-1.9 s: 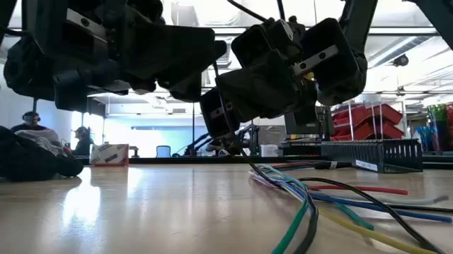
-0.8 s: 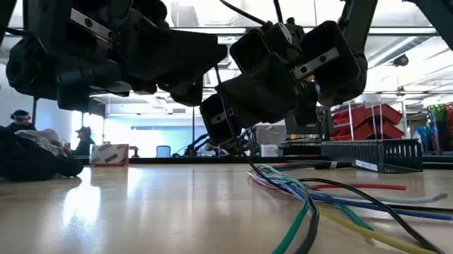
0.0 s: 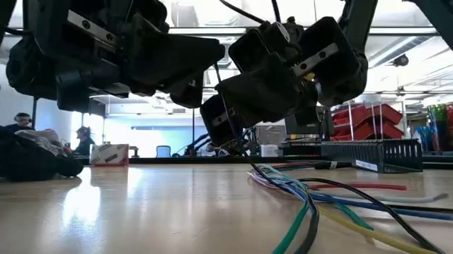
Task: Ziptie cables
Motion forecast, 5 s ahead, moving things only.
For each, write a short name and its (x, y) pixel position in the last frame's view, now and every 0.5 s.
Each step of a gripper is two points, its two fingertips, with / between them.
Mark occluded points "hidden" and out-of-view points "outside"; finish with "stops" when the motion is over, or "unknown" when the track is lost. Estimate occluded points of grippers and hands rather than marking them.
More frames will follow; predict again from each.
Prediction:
black zip tie: (294, 193) (293, 193) (293, 193) (300, 194) (304, 195) (306, 195) (305, 193) (297, 186) (291, 182) (296, 182) (304, 180)
left gripper: (219, 46)/(224, 51) (220, 58)/(224, 63) (220, 83)/(222, 88) (234, 105)/(235, 109) (245, 110)/(245, 115) (247, 111)/(247, 116) (243, 123)/(243, 127) (228, 124)/(226, 129) (216, 122)/(213, 127) stops
right gripper: (216, 87)/(231, 150) (218, 124)/(238, 158) (282, 130)/(303, 130) (370, 159)/(426, 155) (372, 183)/(440, 187) (369, 195)/(418, 202) (377, 188)/(416, 203) (344, 175)/(366, 189) (373, 147)/(395, 152) (414, 144)/(439, 145) (423, 159)/(444, 164)

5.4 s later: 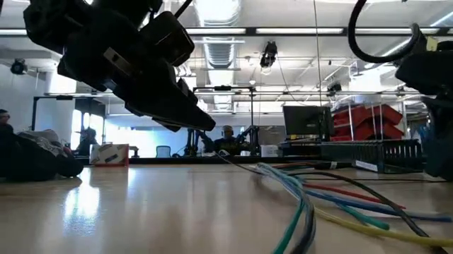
black zip tie: (311, 179) (310, 182) (308, 185) (305, 185) (302, 185) (285, 187) (272, 188) (283, 182) (296, 177) (303, 177) (300, 177)
bundle of multicolored cables: (319, 199) (326, 199) (331, 200) stops
left gripper: (214, 123)/(212, 128) (214, 124)/(211, 129) (216, 127)/(213, 132) (224, 133)/(220, 138) (231, 139)/(228, 144) (234, 141)/(231, 147) (234, 141)/(231, 147) (235, 136)/(232, 143) (239, 130)/(237, 136) (242, 127)/(239, 134) (234, 132)/(232, 139)
right gripper: (430, 172)/(449, 179) (439, 170)/(451, 177) (437, 170)/(447, 175) (418, 170)/(432, 177) (399, 171)/(418, 178) (362, 168)/(378, 175) (330, 160)/(343, 167) (318, 144)/(326, 149) (299, 140)/(305, 145) (281, 143)/(286, 150) (291, 132)/(296, 139)

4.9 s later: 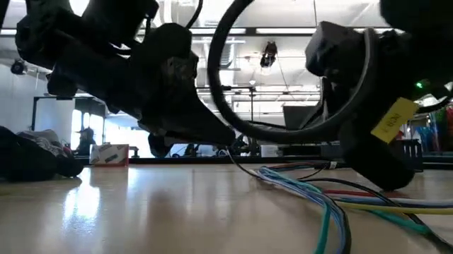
black zip tie: (302, 178) (296, 171) (290, 165) (290, 165) (290, 165) (290, 165) (290, 165) (288, 165) (285, 165) (285, 167) (283, 170)
left gripper: (234, 135)/(231, 142) (235, 123)/(232, 130) (236, 111)/(233, 119) (237, 108)/(234, 116) (237, 107)/(234, 116) (237, 106)/(235, 115) (238, 105)/(235, 114) (238, 103)/(236, 112) (239, 101)/(236, 109) (239, 106)/(236, 114) (236, 110)/(234, 118)
right gripper: (292, 133)/(296, 139) (290, 132)/(294, 138) (289, 131)/(293, 138) (288, 131)/(292, 138) (287, 133)/(291, 139) (286, 134)/(291, 140) (286, 134)/(290, 140) (284, 132)/(288, 139) (279, 133)/(283, 139) stops

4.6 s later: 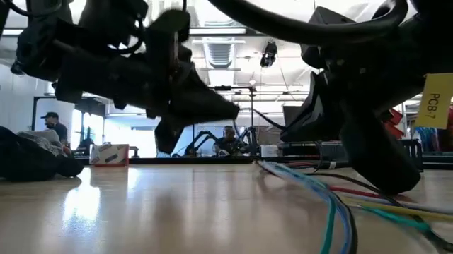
black zip tie: (285, 168) (282, 171) (280, 171) (279, 166) (277, 165) (276, 164) (273, 165) stops
right gripper: (280, 134)/(285, 140) (276, 135)/(280, 142) (276, 135)/(280, 142) (279, 133)/(283, 140) (276, 131)/(280, 138) (272, 130)/(276, 137) (265, 129)/(269, 136) (255, 127)/(259, 134) (243, 123)/(247, 130) (231, 119)/(235, 126) (233, 116)/(238, 124)

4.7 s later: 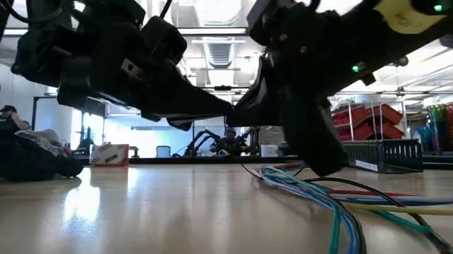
left gripper: (232, 107)/(229, 112) (231, 111)/(229, 117) (231, 115)/(228, 121) (230, 120)/(228, 126) (229, 121)/(227, 127) (229, 121)/(227, 127) (229, 121)/(226, 127) (231, 116)/(229, 121) (233, 114)/(231, 119) (232, 112)/(230, 118) (239, 100)/(236, 106)
right gripper: (226, 118)/(230, 125) (238, 115)/(243, 123) (249, 113)/(255, 121) (260, 110)/(268, 119) (264, 123)/(270, 129) (256, 128)/(260, 133) (243, 121)/(248, 127) (234, 130)/(239, 135) (226, 129)/(233, 135) (217, 120)/(224, 127) (220, 123)/(226, 131)

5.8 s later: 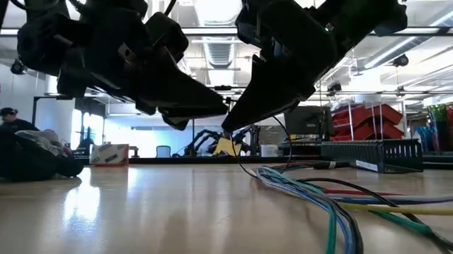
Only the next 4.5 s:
left gripper: (224, 99)/(227, 109) (229, 91)/(232, 106) (231, 97)/(231, 108) (232, 105)/(230, 112) (231, 107)/(228, 114) (230, 109)/(226, 116) (228, 111)/(225, 117) (225, 113)/(223, 119) stops

